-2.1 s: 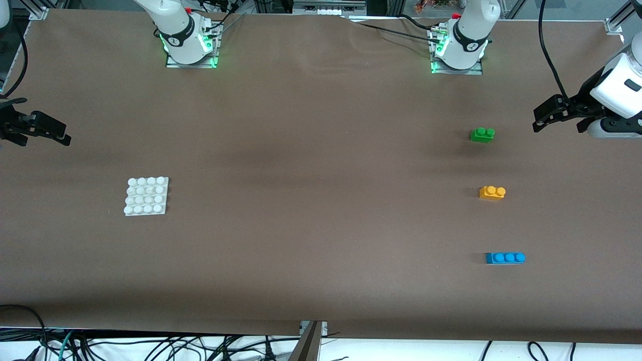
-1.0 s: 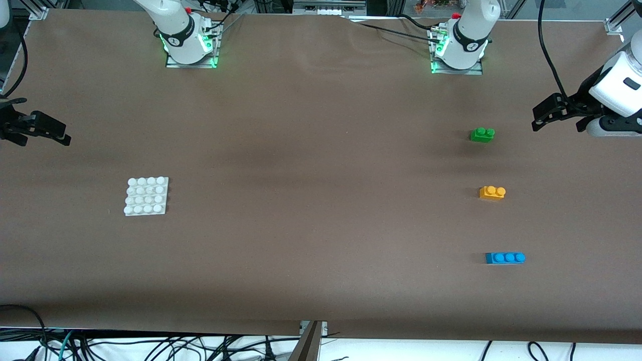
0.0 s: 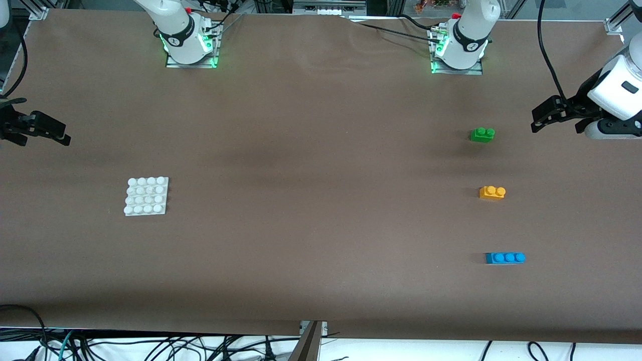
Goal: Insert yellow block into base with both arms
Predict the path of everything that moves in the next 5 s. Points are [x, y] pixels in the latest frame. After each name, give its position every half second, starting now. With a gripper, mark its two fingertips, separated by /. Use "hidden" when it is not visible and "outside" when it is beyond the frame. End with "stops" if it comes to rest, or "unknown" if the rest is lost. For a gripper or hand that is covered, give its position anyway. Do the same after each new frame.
robot's right gripper: [27, 142]/[67, 142] [27, 142]/[66, 142] [27, 142]/[66, 142] [27, 142]/[66, 142] [32, 148]/[70, 148] [62, 169]/[96, 170] [90, 188]/[120, 189] [111, 197]/[138, 198] [117, 198]/[143, 199] [121, 199]/[147, 199] [124, 197]/[150, 198]

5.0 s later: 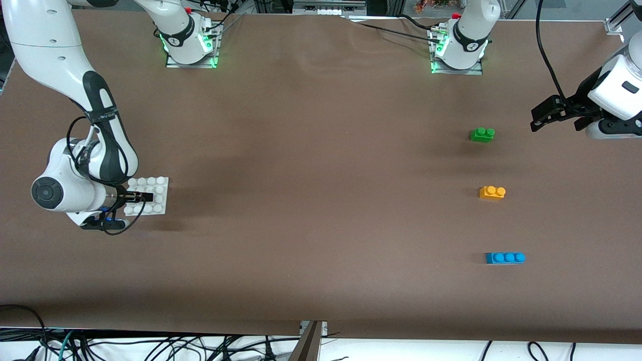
white studded base plate: [146, 197] [146, 197] [146, 197] [146, 197] [154, 199] [176, 203] [205, 205] [238, 202] [270, 197] [297, 192] [317, 186]
robot's right gripper: [124, 197]/[150, 198] [126, 196]/[152, 196] [126, 196]/[152, 196] [126, 196]/[152, 196] [132, 199]/[158, 198] [156, 206]/[181, 205] [183, 207]/[209, 206] [219, 203]/[244, 203] [250, 197]/[276, 198] [280, 191]/[306, 193] [299, 185]/[325, 187]

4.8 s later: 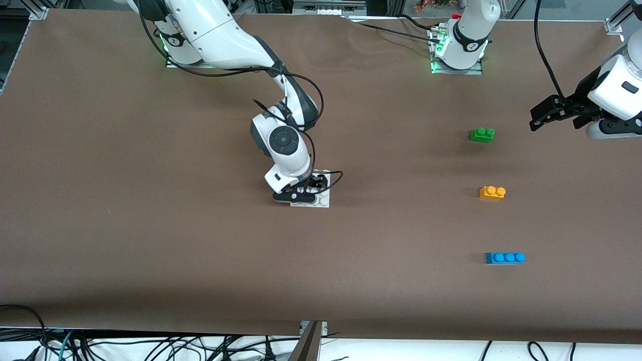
white studded base plate: [311, 189] [327, 181] [333, 177] stops
robot's right gripper: [293, 187]/[319, 189] [310, 179]/[335, 181] [317, 175]/[342, 176] [317, 180]/[343, 181] [296, 192]/[324, 193] [219, 223]/[252, 221] [148, 221]/[184, 218] [63, 194]/[100, 196] [25, 148]/[63, 152] [12, 140]/[53, 141] [12, 141]/[54, 141]

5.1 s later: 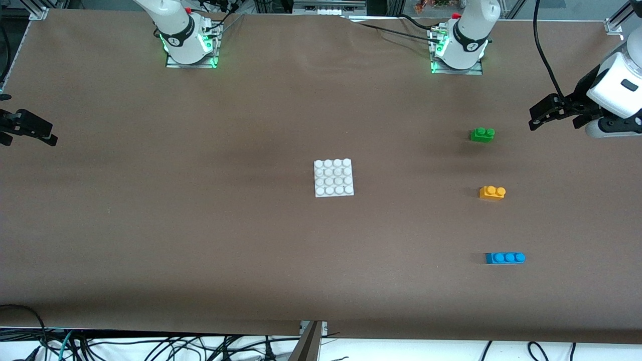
yellow block: [493, 193] [493, 193] [493, 193] [493, 193] [493, 193] [492, 193] [491, 193] [478, 189] [448, 182] [422, 175] hidden
robot's left gripper: [533, 127]/[573, 124] [536, 151]/[573, 146] [508, 164]/[541, 160] [500, 173]/[531, 174] [490, 184]/[518, 187] [486, 187]/[513, 192] [481, 189]/[507, 195] [483, 191]/[501, 194] [471, 187]/[492, 192] [407, 171]/[428, 174] [349, 158]/[369, 158]

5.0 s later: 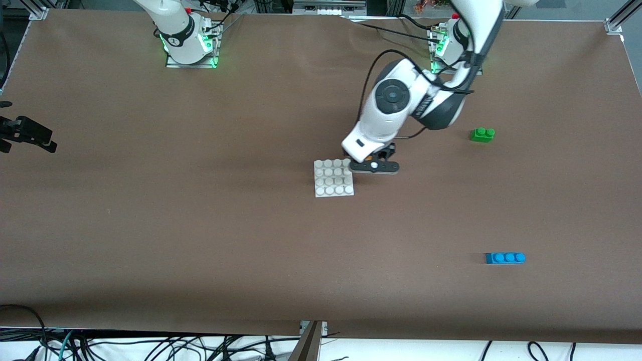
robot's left gripper: [352, 158]/[372, 159] [325, 161]/[344, 160] [322, 161]/[340, 160] [326, 164]/[344, 163] [324, 165]/[342, 164] [323, 168]/[341, 166] [325, 170]/[343, 168] [321, 171]/[345, 169] [325, 172]/[354, 169] [391, 163]/[424, 158] [496, 135]/[537, 135]

